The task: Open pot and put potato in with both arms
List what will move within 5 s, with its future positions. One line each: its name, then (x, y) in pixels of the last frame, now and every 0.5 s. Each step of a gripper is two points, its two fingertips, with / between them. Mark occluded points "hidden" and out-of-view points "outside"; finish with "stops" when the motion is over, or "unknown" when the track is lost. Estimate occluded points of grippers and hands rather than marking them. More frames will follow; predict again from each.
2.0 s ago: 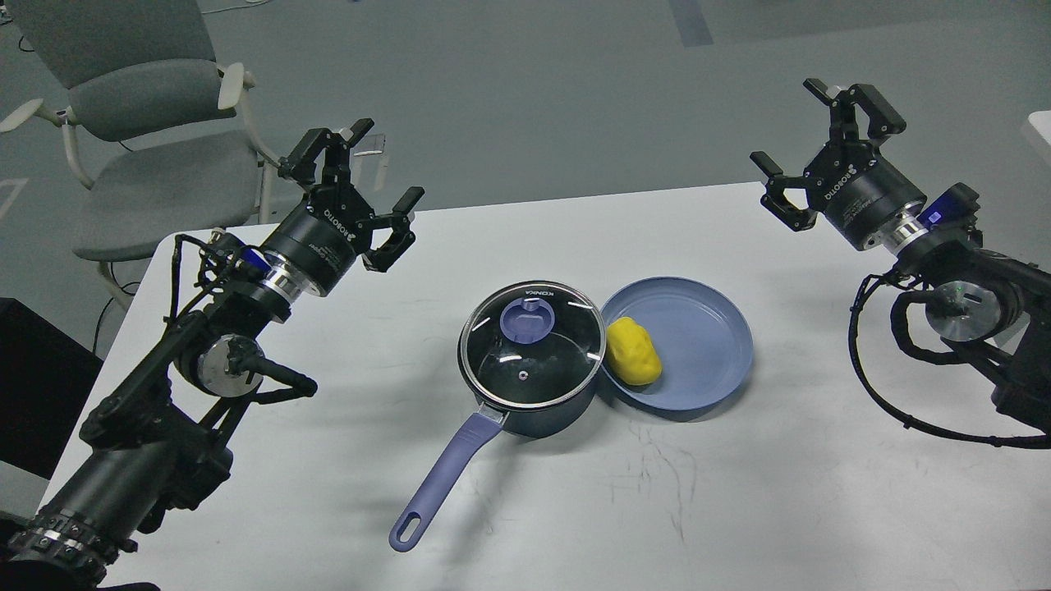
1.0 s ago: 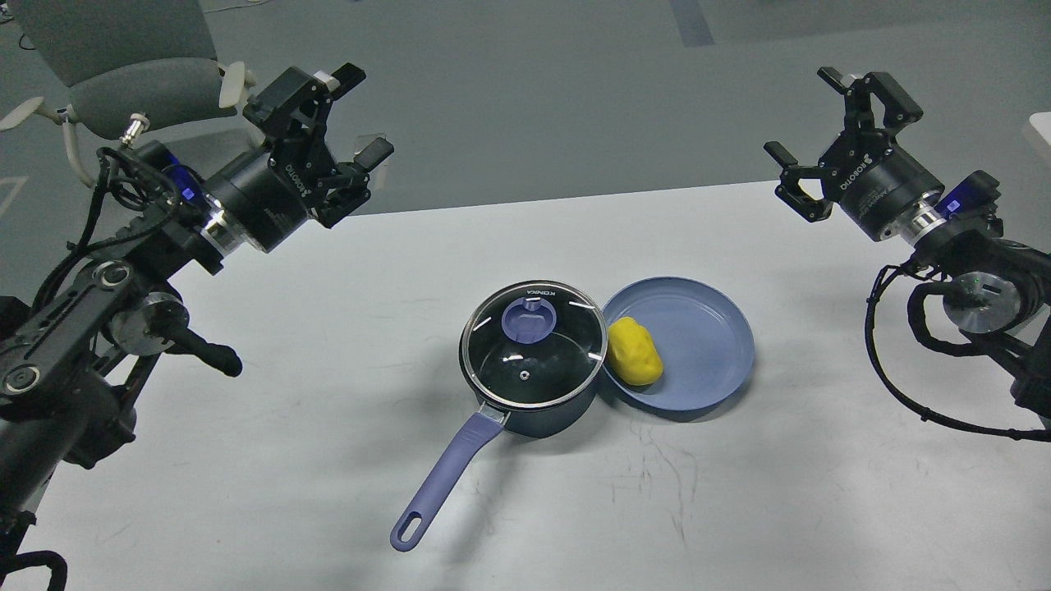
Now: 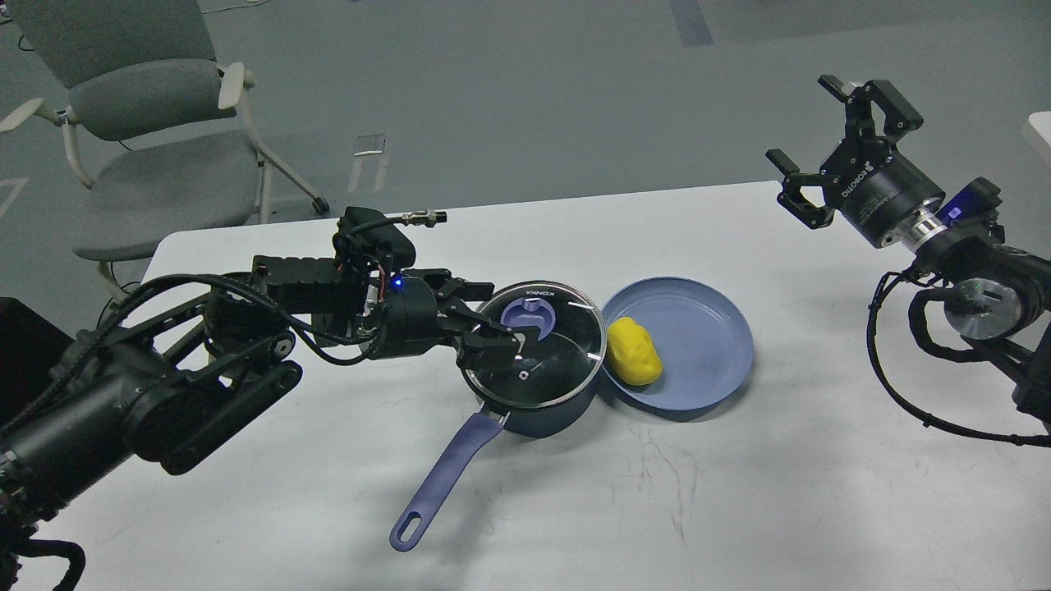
glass lid with blue knob: (532, 343) (535, 340) (537, 341) (537, 340) (506, 322) (366, 317) (308, 365) (300, 386) (314, 392) stops
robot's left gripper: (542, 341)/(501, 300) (542, 342)/(500, 304) (557, 339)/(517, 298) (553, 344)/(531, 321) (543, 320)/(528, 302) (376, 324)/(360, 309) (320, 359)/(301, 352) (319, 376)/(295, 370) (330, 377)/(286, 367) (294, 179)/(286, 223) (268, 125)/(277, 182)
robot's right gripper: (821, 79)/(769, 148) (821, 80)/(769, 149) (821, 78)/(769, 147) (821, 79)/(769, 148) (820, 79)/(768, 148) (821, 76)/(769, 146) (823, 76)/(771, 145) (828, 76)/(775, 145) (843, 71)/(789, 141) (749, 38)/(742, 110) (623, 236)/(671, 223)

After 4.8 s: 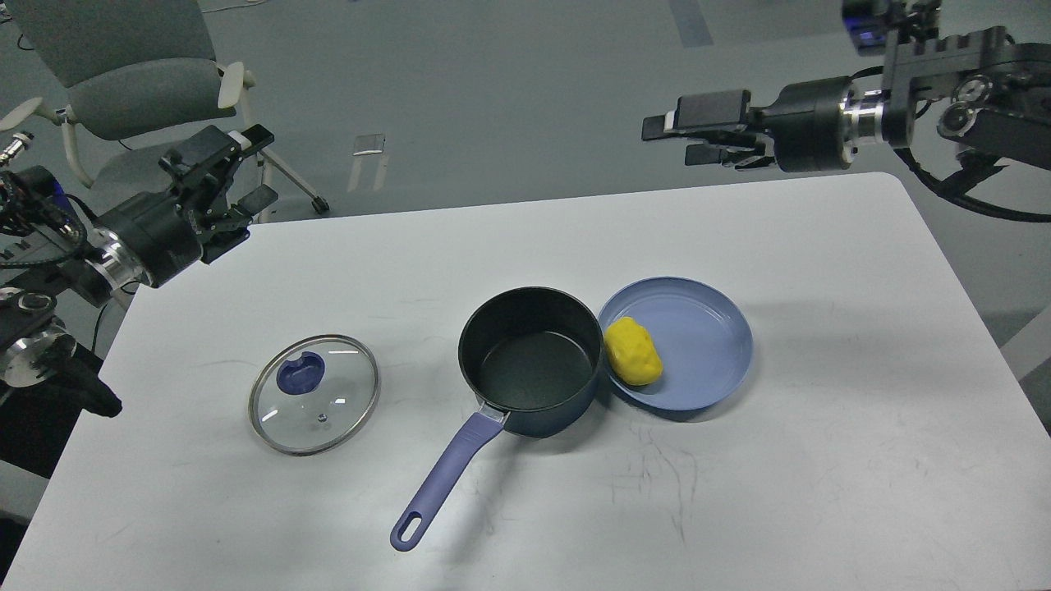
yellow potato: (632, 351) (632, 351) (632, 351) (632, 351) (632, 351) (631, 345) (641, 336) (660, 302) (611, 271) (547, 315) (534, 339)
robot's left gripper: (265, 127)/(274, 184) (270, 123)/(280, 180) (268, 122)/(278, 179) (268, 122)/(279, 179) (272, 122)/(282, 179) (271, 119)/(281, 176) (272, 119)/(282, 176) (272, 115)/(283, 173) (278, 108)/(289, 167) stops
robot's right gripper: (638, 152)/(680, 171) (632, 334)/(671, 293) (629, 374)/(663, 329) (623, 378)/(656, 331) (622, 375)/(653, 328) (632, 365)/(649, 340) (646, 359)/(660, 338) (658, 335)/(674, 314) (623, 267)/(640, 247) (533, 362)/(548, 338) (541, 357)/(557, 335)

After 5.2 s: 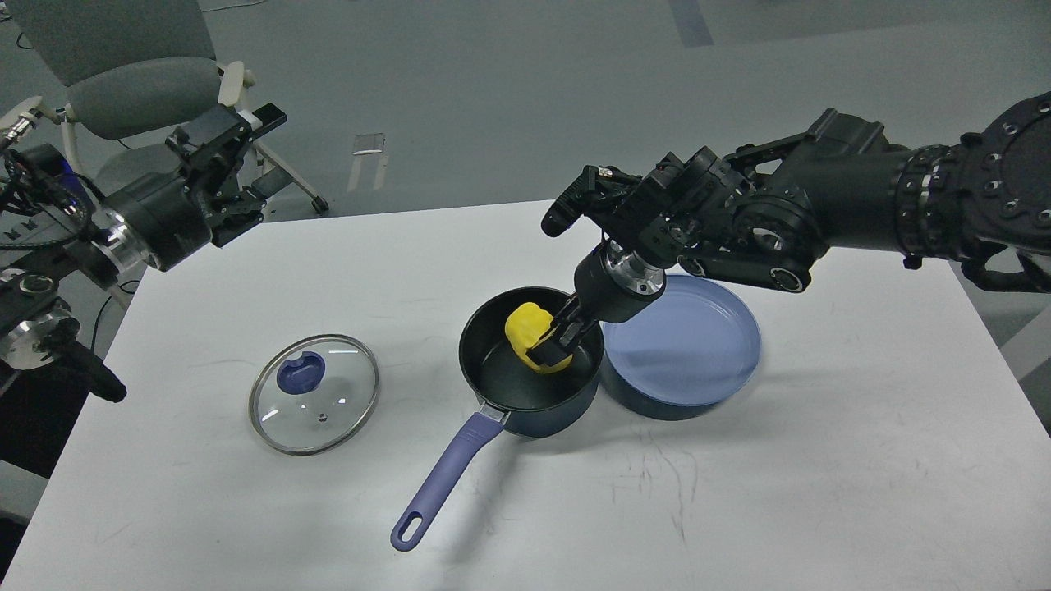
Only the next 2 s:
yellow potato: (537, 337) (542, 341) (536, 350) (529, 361) (527, 350)
robot's right gripper: (539, 361)/(559, 337) (540, 367)/(566, 337) (539, 367)/(571, 329) (507, 338)/(546, 298) (551, 131)/(595, 153)

